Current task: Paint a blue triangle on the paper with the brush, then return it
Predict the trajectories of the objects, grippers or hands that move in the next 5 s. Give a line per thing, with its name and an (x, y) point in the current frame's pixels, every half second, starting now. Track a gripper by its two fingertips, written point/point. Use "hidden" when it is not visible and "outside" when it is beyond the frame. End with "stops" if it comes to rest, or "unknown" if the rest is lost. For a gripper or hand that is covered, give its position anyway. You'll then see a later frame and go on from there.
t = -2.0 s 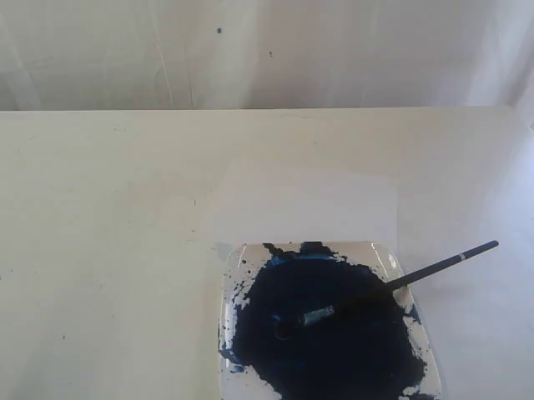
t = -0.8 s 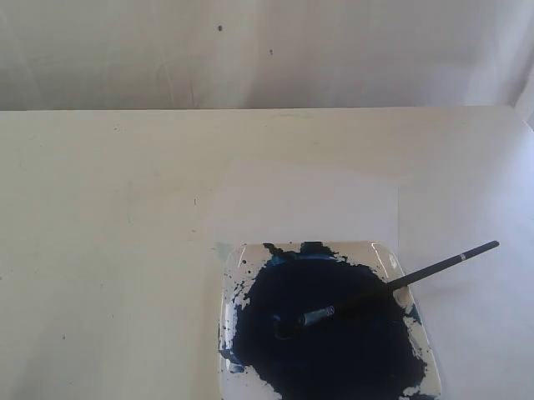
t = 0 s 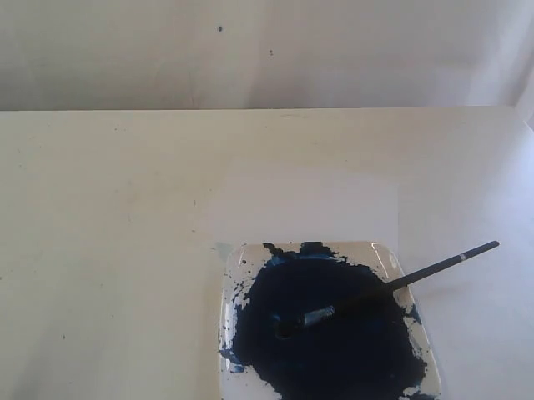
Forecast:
robot's right gripper: outside outside (460, 295)/(460, 295) (454, 271)/(454, 272) (452, 264)/(458, 274) (444, 247)/(457, 270) (433, 255)/(445, 277) (429, 256)/(441, 279) (428, 261)/(440, 283) (427, 254)/(439, 276) (430, 260)/(435, 270)

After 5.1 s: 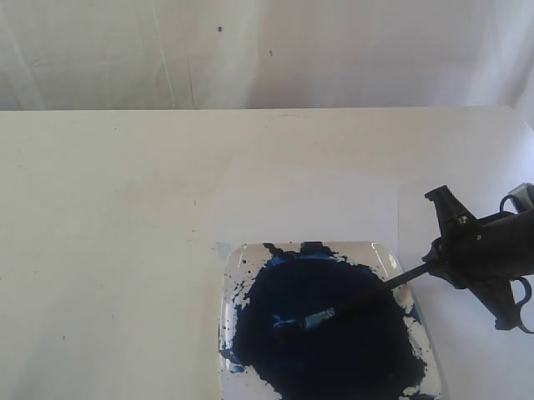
black-handled paintbrush: (385, 287) (396, 255) (418, 191) (427, 180) (401, 166) (360, 144) (343, 141) (342, 137) (352, 117) (345, 124) (333, 137)
robot's right gripper: (430, 260)/(435, 270) (434, 242)/(438, 252) (464, 133)/(471, 141) (444, 127)/(453, 132) (396, 94)/(404, 95) (340, 93)/(347, 87) (326, 95)/(332, 87) (323, 101)/(329, 93) (335, 72)/(342, 67) (351, 53)/(362, 50) (315, 16)/(327, 14)

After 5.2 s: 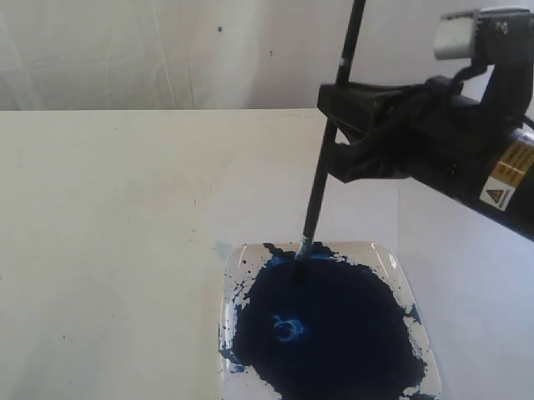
black-handled paintbrush: (329, 143) (339, 146) (350, 148) (363, 144) (376, 140) (396, 131) (395, 127) (380, 128) (363, 119) (344, 103) (328, 91)
robot's left gripper: outside outside outside outside outside (204, 147)/(206, 147) (222, 186)/(223, 186) (224, 191)/(226, 192) (227, 205)/(228, 205) stops
robot's right gripper: (321, 95)/(332, 92) (340, 113)/(350, 109) (337, 105)/(348, 101) (338, 102)/(349, 99) (345, 95)/(356, 91) (395, 74)/(407, 71) (402, 64)/(414, 62) (375, 77)/(386, 75) (399, 25)/(411, 25) (351, 15)/(359, 16) (335, 51)/(342, 52)

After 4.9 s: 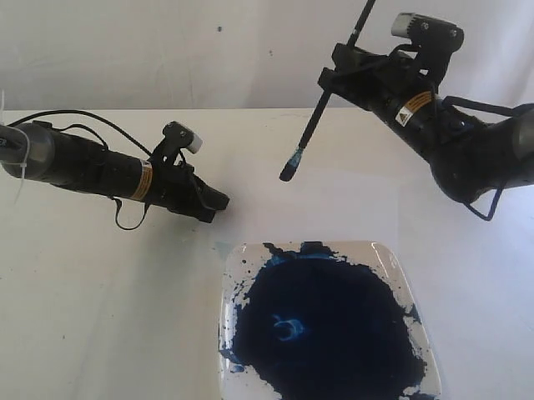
black-handled paintbrush: (328, 90) (327, 94) (325, 98) (333, 101) (359, 100) (378, 97) (363, 99) (340, 103) (341, 101) (348, 100) (356, 99)
robot's right gripper: (336, 50)/(344, 51) (331, 62)/(338, 63) (329, 65)/(337, 66) (338, 65)/(345, 66) (366, 64)/(374, 65) (389, 67)/(396, 68) (372, 43)/(379, 44) (343, 64)/(350, 65) (347, 68)/(355, 69) (351, 70)/(359, 70) (359, 71)/(367, 71)

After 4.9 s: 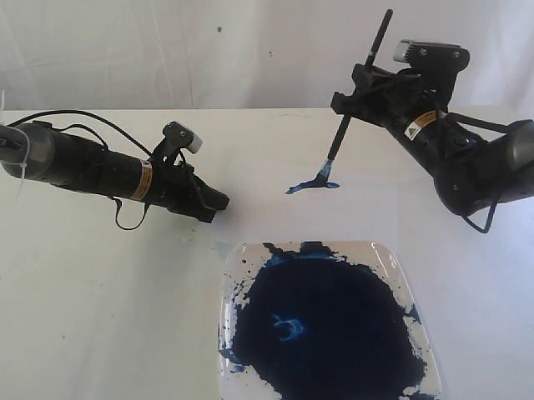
black-handled paintbrush: (354, 100) (365, 97) (348, 94) (330, 92) (318, 93) (317, 97) (331, 102) (360, 112) (368, 107) (361, 91) (356, 86)
robot's right gripper: (358, 70)/(366, 70) (368, 63)/(377, 63) (346, 29)/(355, 28) (329, 32)/(338, 32) (317, 55)/(326, 55) (318, 63)/(327, 63) (335, 74)/(344, 75) (364, 77)/(374, 78) (393, 65)/(403, 66) (363, 45)/(373, 45) (358, 43)/(368, 44)

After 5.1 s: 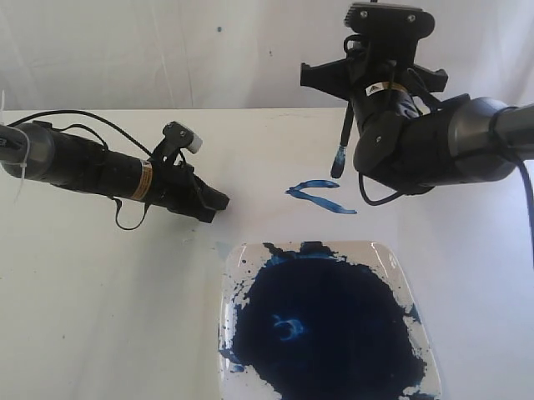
black-handled paintbrush: (355, 86) (355, 85) (353, 88) (351, 90) (350, 92) (352, 92) (350, 92) (346, 93) (347, 99) (352, 102) (356, 104)
robot's right gripper: (356, 47)/(366, 47) (356, 50)/(366, 50) (355, 51)/(365, 51) (352, 61)/(362, 61) (344, 64)/(354, 64) (358, 61)/(367, 61) (349, 50)/(359, 50) (343, 62)/(353, 62) (346, 68)/(355, 68) (349, 74)/(359, 74) (354, 76)/(364, 76)

